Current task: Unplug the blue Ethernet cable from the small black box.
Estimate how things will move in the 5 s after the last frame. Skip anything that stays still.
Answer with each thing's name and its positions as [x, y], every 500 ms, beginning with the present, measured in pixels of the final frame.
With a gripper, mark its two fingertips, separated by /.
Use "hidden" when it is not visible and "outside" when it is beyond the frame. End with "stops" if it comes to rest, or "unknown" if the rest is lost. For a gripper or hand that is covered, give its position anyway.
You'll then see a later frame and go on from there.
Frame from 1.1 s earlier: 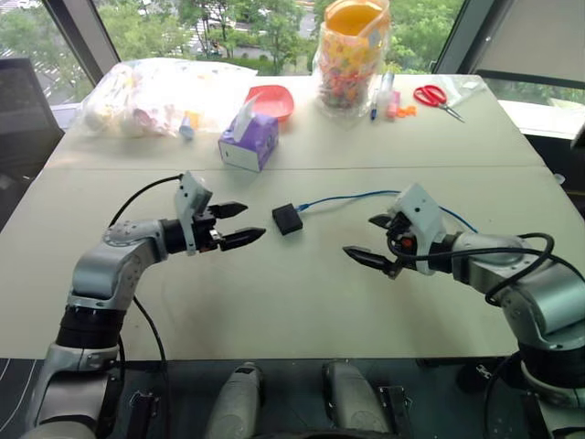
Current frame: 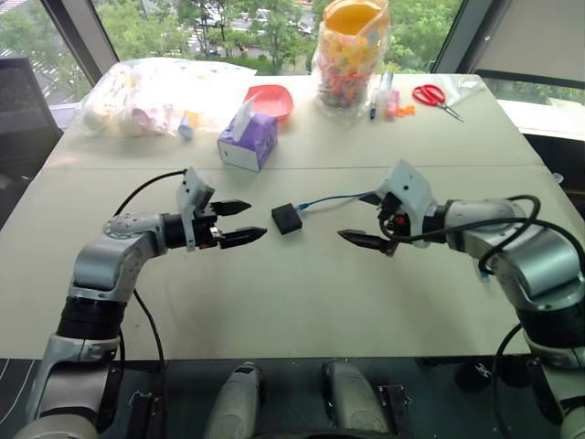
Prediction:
small black box: [287, 219] [284, 219] [276, 219] [269, 214] [277, 202] [278, 205] [278, 207] [277, 220] [278, 226] stops
blue Ethernet cable: [413, 197] [411, 196] [403, 194] [396, 191] [403, 194] [405, 201] [405, 202] [406, 210] [409, 217] stops
left gripper: [251, 205]/[268, 230] [248, 209]/[264, 234] [242, 209]/[260, 234] [239, 209]/[258, 234] [247, 204]/[263, 228] [279, 197]/[286, 219] [281, 203]/[285, 216] [281, 215]/[284, 226] [281, 220]/[283, 232] stops
right gripper: [358, 198]/[337, 232] [332, 182]/[319, 215] [302, 194]/[294, 218] [288, 203]/[285, 215] [299, 193]/[298, 198] [302, 187]/[302, 196] [301, 185]/[300, 202] [306, 196]/[297, 231] [307, 211]/[294, 238] [300, 215]/[291, 233] [301, 220]/[295, 229]

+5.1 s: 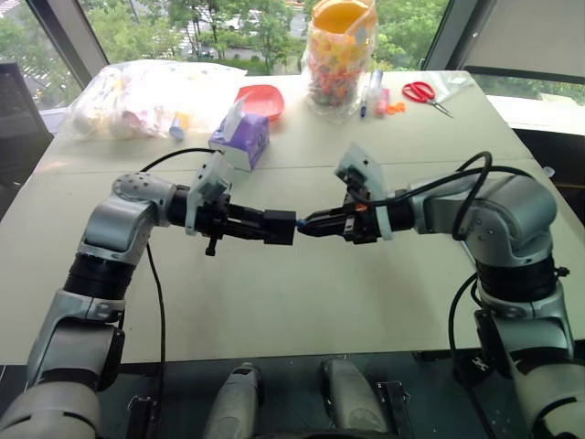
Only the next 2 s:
small black box: [280, 228] [283, 225] [290, 215] [292, 211] [290, 210]
blue Ethernet cable: [411, 219] [433, 211] [448, 201] [443, 198] [443, 198]
left gripper: [282, 222]/[284, 234] [286, 219]/[290, 230] [290, 211]/[297, 220] [285, 207]/[297, 221] [277, 204]/[295, 232]
right gripper: [302, 220]/[296, 229] [326, 206]/[322, 212] [362, 186]/[347, 193] [381, 197]/[348, 206] [378, 214]/[344, 222]

